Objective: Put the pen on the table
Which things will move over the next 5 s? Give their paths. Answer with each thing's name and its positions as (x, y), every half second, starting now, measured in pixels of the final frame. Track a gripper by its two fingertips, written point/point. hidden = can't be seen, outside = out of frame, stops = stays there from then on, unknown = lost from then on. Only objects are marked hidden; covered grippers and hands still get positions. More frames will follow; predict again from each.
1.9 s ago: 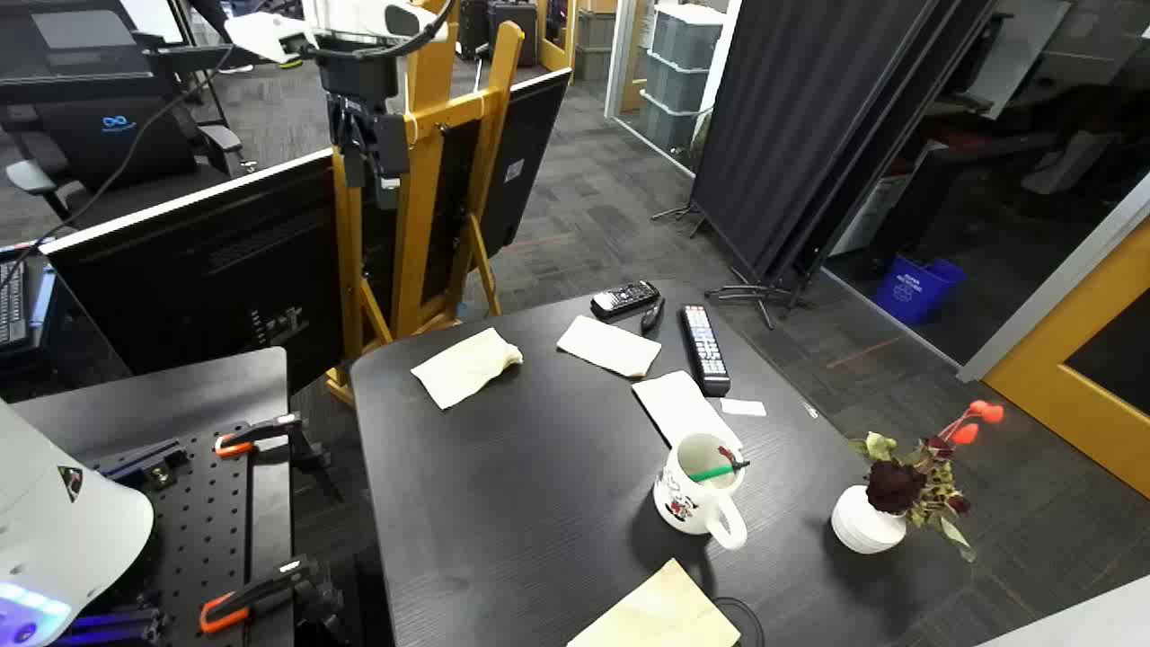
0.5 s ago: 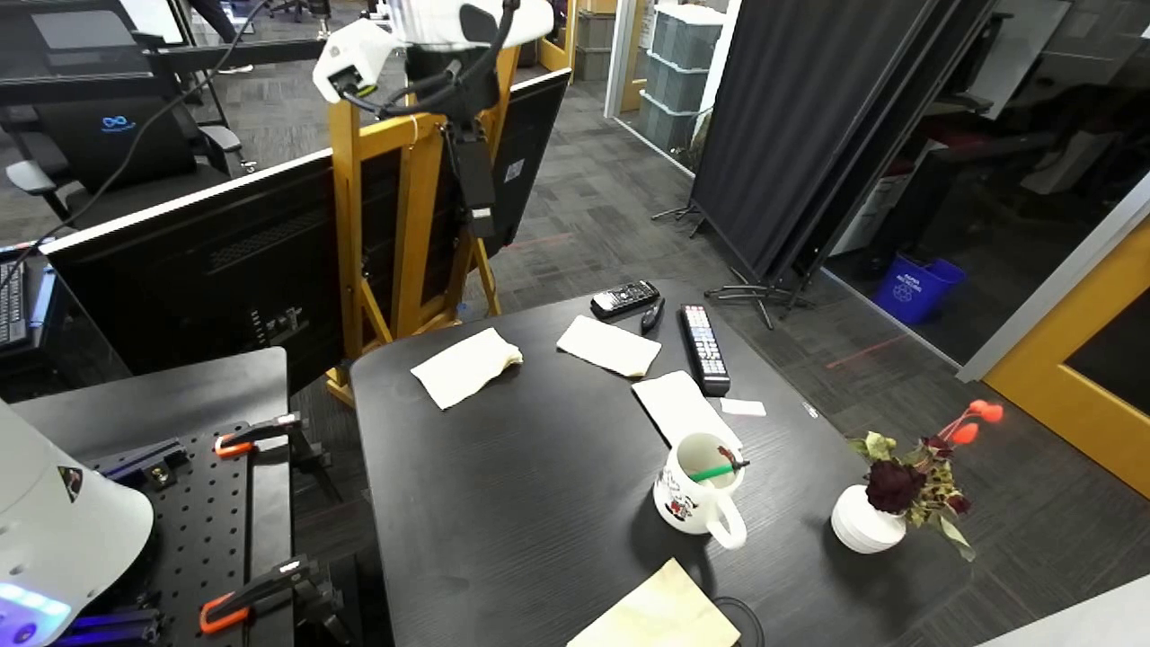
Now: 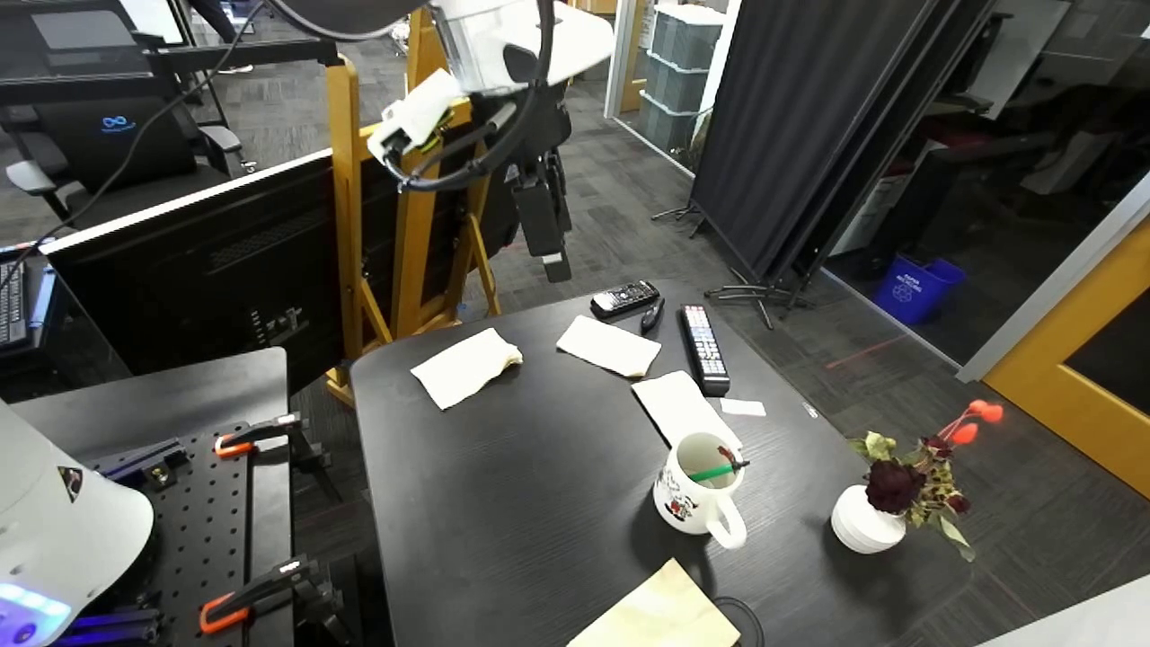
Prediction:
gripper: (565, 274)/(564, 229) (572, 296)/(577, 250) (581, 330)/(591, 281) (636, 397)/(644, 338) (696, 433)/(697, 372) (710, 439)/(707, 381) (708, 449)/(706, 391) (714, 465)/(709, 406) (718, 461)/(712, 422) (713, 465)/(709, 439) (709, 472)/(706, 449)

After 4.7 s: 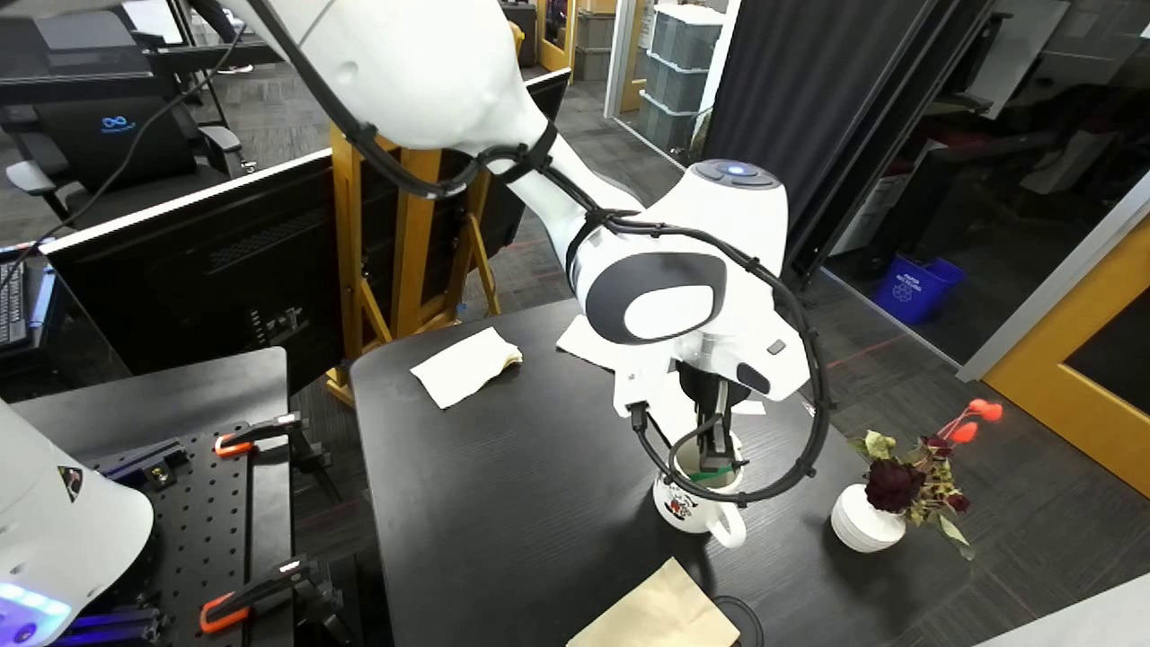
green pen: (710, 474) (710, 474) (710, 474) (710, 474) (710, 474) (711, 474) (708, 466) (698, 443) (673, 410) (619, 376) (567, 360)
gripper: (711, 469)/(707, 445) (711, 474)/(707, 450) (717, 478)/(713, 454) (711, 479)/(707, 456) (729, 482)/(725, 461) (731, 476)/(729, 469) (731, 465)/(730, 458) (725, 436)/(724, 428) (716, 398)/(715, 390) (645, 349)/(644, 342) (591, 337)/(590, 331)

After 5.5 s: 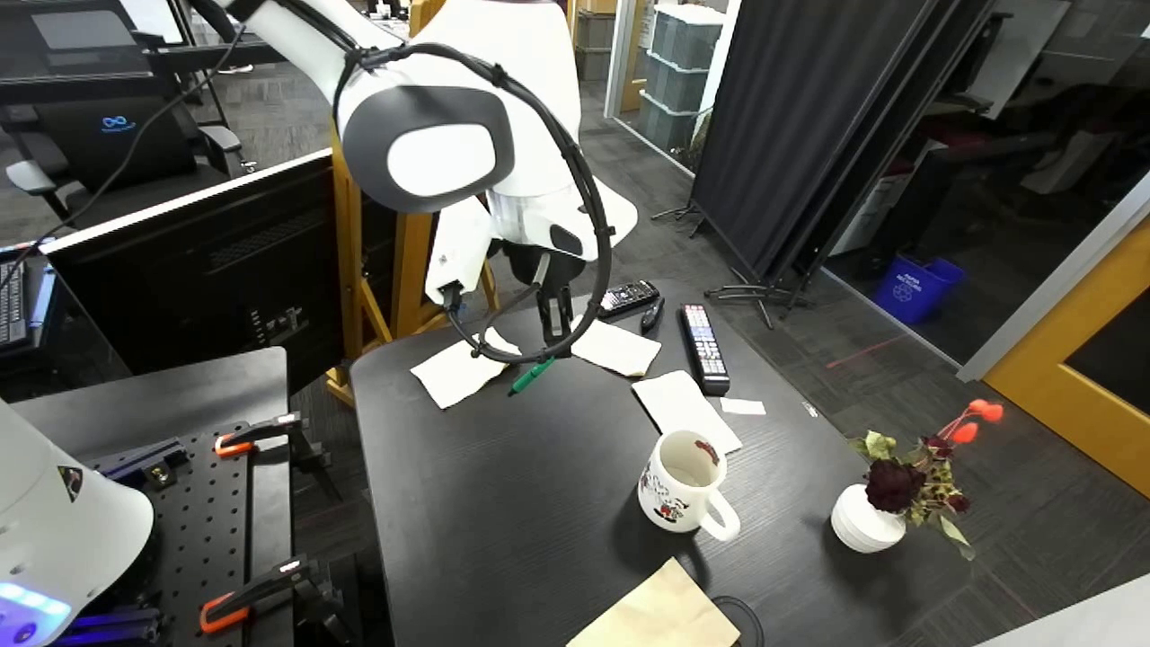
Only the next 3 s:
green pen: (537, 370) (530, 392) (530, 408) (533, 417) (537, 434) (541, 451) (544, 464)
gripper: (566, 353)/(565, 347) (562, 379)/(561, 372) (567, 396)/(567, 389) (561, 410)/(560, 403) (563, 422)/(562, 416) (565, 433)/(562, 421) (571, 447)/(563, 408)

